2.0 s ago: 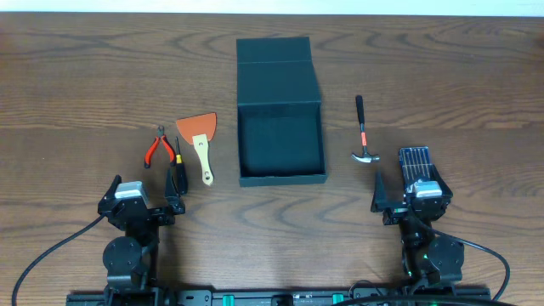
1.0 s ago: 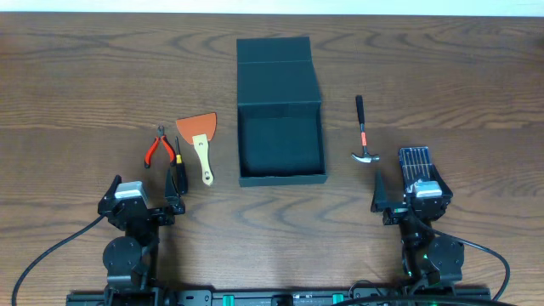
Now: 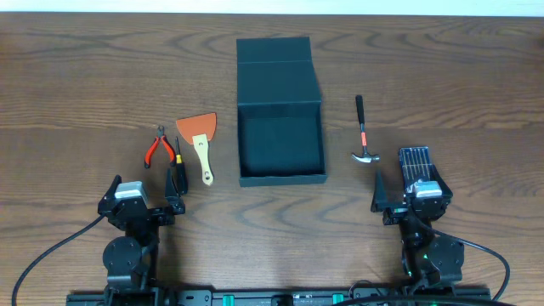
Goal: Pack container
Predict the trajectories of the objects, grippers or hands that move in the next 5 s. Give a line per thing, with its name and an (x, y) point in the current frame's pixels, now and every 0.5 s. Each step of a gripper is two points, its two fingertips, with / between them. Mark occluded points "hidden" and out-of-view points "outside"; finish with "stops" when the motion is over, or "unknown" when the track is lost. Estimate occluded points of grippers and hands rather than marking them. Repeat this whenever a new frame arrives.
robot's right gripper: (378, 172)/(425, 168) (378, 172)/(425, 168) (378, 172)/(425, 168) (378, 172)/(425, 168) (378, 172)/(425, 168) (378, 172)/(425, 168) (378, 172)/(425, 167) (395, 157)/(446, 157) (391, 98)/(443, 91) (369, 119)/(412, 113) (380, 144)/(422, 140)

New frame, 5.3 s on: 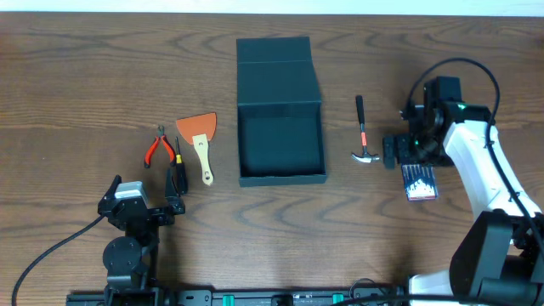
robot's right gripper: (386, 160)/(427, 160) (407, 160)/(449, 164) (406, 163)/(446, 162) (400, 171)/(439, 170) (398, 176)/(436, 177) (403, 176)/(431, 177) (408, 176)/(427, 177) stops

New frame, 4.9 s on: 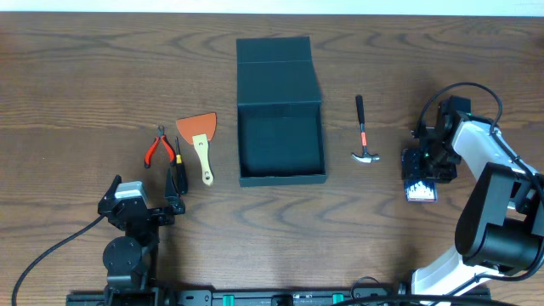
blue precision screwdriver set case: (419, 175) (423, 165) (428, 146) (415, 121) (380, 104) (336, 109) (304, 119) (288, 127) (287, 134) (286, 143) (287, 157)
robot's right gripper: (405, 177)/(425, 179) (410, 167)/(430, 169) (414, 147)/(435, 148) (399, 123)/(421, 120) (364, 106)/(385, 99) (318, 118)/(337, 106) (291, 129)/(308, 114) (282, 133)/(295, 114) (279, 136)/(289, 116) (282, 154)/(291, 135) (284, 165)/(291, 146)

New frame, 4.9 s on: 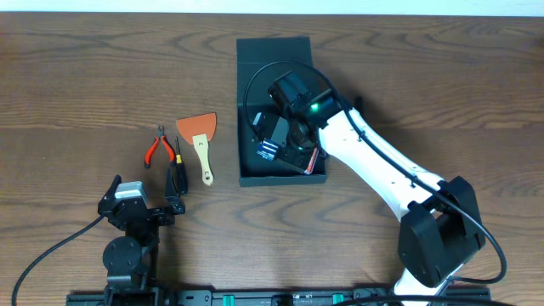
robot's right gripper: (284, 164)/(291, 146) (282, 164)/(288, 145) (282, 163)/(286, 143) (286, 173)/(290, 154) (283, 177)/(290, 148) (276, 153)/(289, 130) (292, 113)/(314, 96) (353, 109)/(384, 106) (365, 116)/(410, 118) (355, 151)/(395, 154) (352, 157)/(391, 158)

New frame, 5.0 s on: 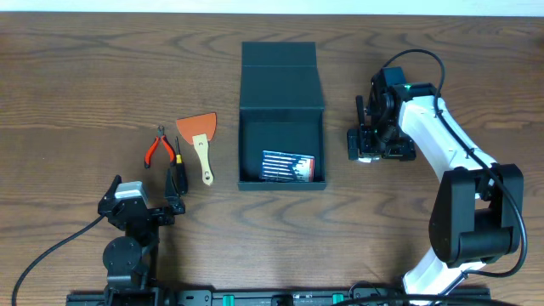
robot's right gripper: (352, 157)/(391, 158) (350, 151)/(389, 150) (349, 145)/(387, 145) (348, 156)/(385, 156) (347, 157)/(384, 157) (349, 159)/(383, 160) (355, 161)/(377, 162) (358, 161)/(371, 162) (346, 160)/(383, 162) (347, 152)/(383, 159) (349, 147)/(381, 155)

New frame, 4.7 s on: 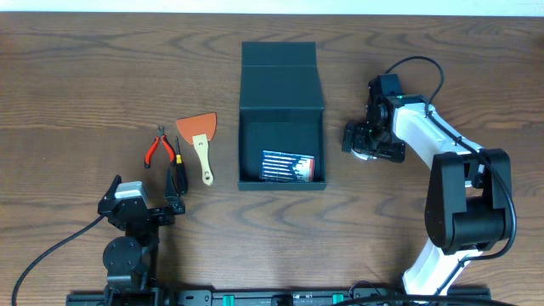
small claw hammer with black and red handle: (369, 130) (370, 130) (371, 130) (373, 130) (373, 130) (373, 130) (374, 132) (375, 124) (378, 107) (376, 91) (359, 81)
robot's right gripper: (347, 148)/(383, 156) (350, 148)/(380, 155) (351, 149)/(379, 156) (352, 150)/(375, 156) (357, 151)/(368, 154) (357, 151)/(368, 154) (357, 153)/(369, 156) (358, 145)/(369, 147) (360, 129)/(372, 131) (361, 113)/(373, 115) (342, 107)/(354, 107)

